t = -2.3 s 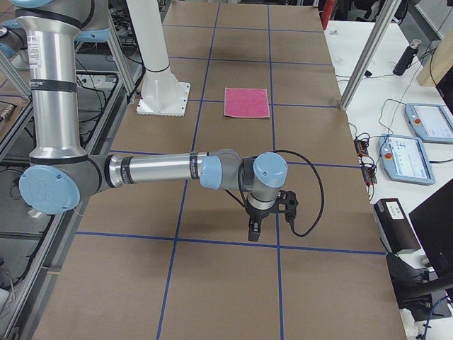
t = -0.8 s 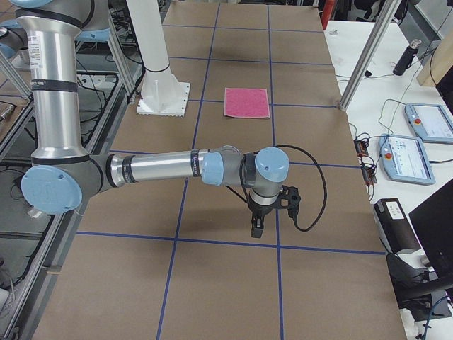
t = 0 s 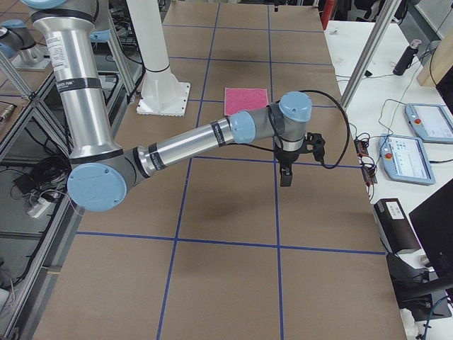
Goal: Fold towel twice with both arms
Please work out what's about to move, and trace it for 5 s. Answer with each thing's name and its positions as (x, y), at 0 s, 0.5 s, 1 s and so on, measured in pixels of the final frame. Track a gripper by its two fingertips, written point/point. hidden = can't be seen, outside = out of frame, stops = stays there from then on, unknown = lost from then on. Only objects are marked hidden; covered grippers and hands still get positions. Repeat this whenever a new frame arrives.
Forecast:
robot's left gripper: (274, 6)/(274, 12) (269, 30)/(271, 35) (256, 56)/(259, 61) (242, 72)/(246, 76) (232, 80)/(236, 84) (227, 83)/(231, 87) (226, 85)/(230, 89) (225, 86)/(229, 90) stops
robot's right gripper: (281, 164)/(283, 185) (273, 142)/(274, 161) (267, 130)/(267, 148) (262, 117)/(260, 135) (256, 114)/(254, 131) stops

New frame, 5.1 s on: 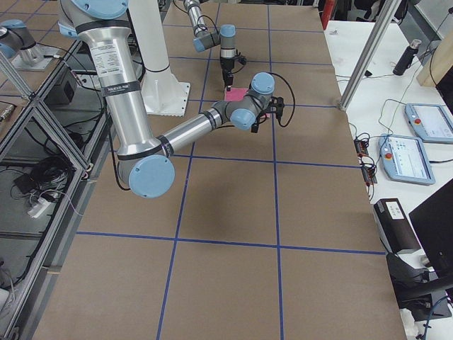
robot's right gripper: (255, 112)/(254, 129) (254, 110)/(253, 127) (251, 103)/(249, 120) (247, 99)/(244, 114) (242, 97)/(237, 112) (237, 102)/(233, 115) (236, 103)/(231, 116) (234, 104)/(229, 116) (232, 105)/(227, 117) stops

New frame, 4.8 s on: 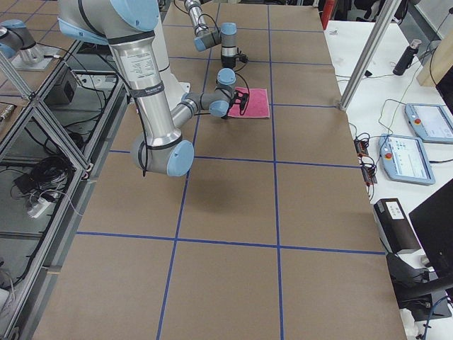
pink and grey towel: (246, 103) (246, 103) (248, 103) (251, 102) (254, 102) (256, 102) (258, 102) (260, 102) stops
robot's left gripper: (228, 90)/(228, 90) (228, 90)/(228, 90) (228, 90)/(228, 90) (230, 88)/(230, 88) (239, 84)/(239, 84) (248, 85)/(248, 85) (251, 85)/(251, 85) (252, 85)/(252, 85) (252, 85)/(252, 85) (256, 84)/(256, 84) (258, 86)/(258, 86)
robot's right gripper: (230, 106)/(226, 117) (229, 107)/(226, 117) (226, 113)/(226, 113) (227, 109)/(227, 110) (236, 109)/(236, 110) (248, 110)/(248, 110) (256, 109)/(256, 109) (264, 110)/(263, 110) (266, 108)/(266, 108) stops

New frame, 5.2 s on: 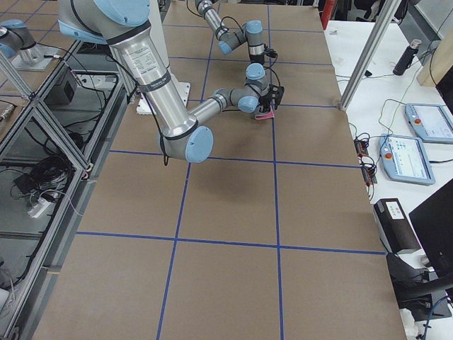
pink and grey towel: (263, 102) (264, 102) (265, 103) (265, 103) (265, 103) (265, 103) (265, 103) (264, 102) (259, 101) (248, 98) (238, 95)
robot's left gripper: (259, 87)/(259, 87) (260, 87)/(260, 87) (258, 85)/(262, 87) (259, 80)/(266, 84) (264, 74)/(272, 77) (265, 73)/(273, 76) (264, 73)/(273, 76) (265, 72)/(273, 75) (266, 71)/(275, 73) stops
robot's right gripper: (269, 109)/(269, 109) (269, 108)/(269, 108) (270, 107)/(268, 112) (272, 100)/(266, 114) (268, 102)/(262, 116) (263, 105)/(257, 118) (260, 107)/(254, 119) (257, 112)/(255, 117) (252, 111)/(252, 111) (237, 96)/(237, 97) (221, 84)/(221, 84)

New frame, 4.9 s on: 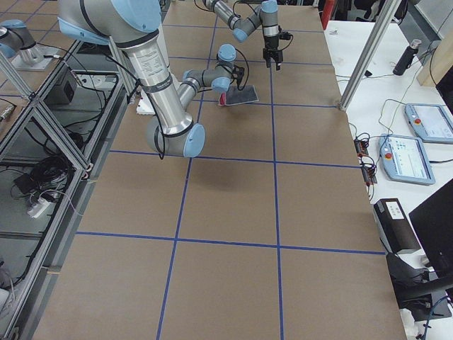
robot's left gripper: (268, 68)/(276, 70) (268, 67)/(277, 70) (268, 67)/(277, 69) (270, 64)/(279, 66) (268, 57)/(277, 59) (247, 62)/(254, 64) (224, 69)/(230, 73) (212, 75)/(218, 80) (210, 78)/(215, 82) stops
robot's right gripper: (222, 85)/(222, 85) (221, 77)/(221, 78) (221, 71)/(221, 74) (224, 64)/(221, 76) (241, 72)/(236, 87) (257, 89)/(252, 104) (261, 101)/(257, 116) stops

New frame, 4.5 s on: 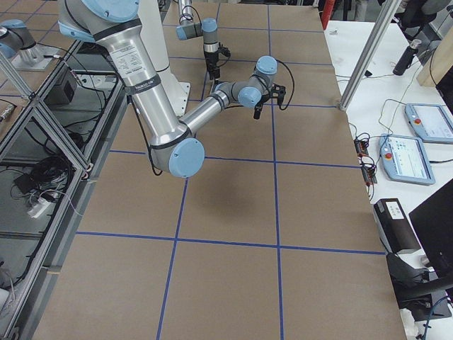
robot's left gripper: (211, 80)/(215, 84) (211, 81)/(215, 85) (212, 82)/(214, 84) (213, 83)/(213, 83) (214, 84)/(214, 84) (223, 83)/(223, 83) (239, 83)/(240, 83) (243, 83)/(244, 83) (243, 82)/(243, 82) (247, 78)/(247, 78) (249, 77)/(249, 77)

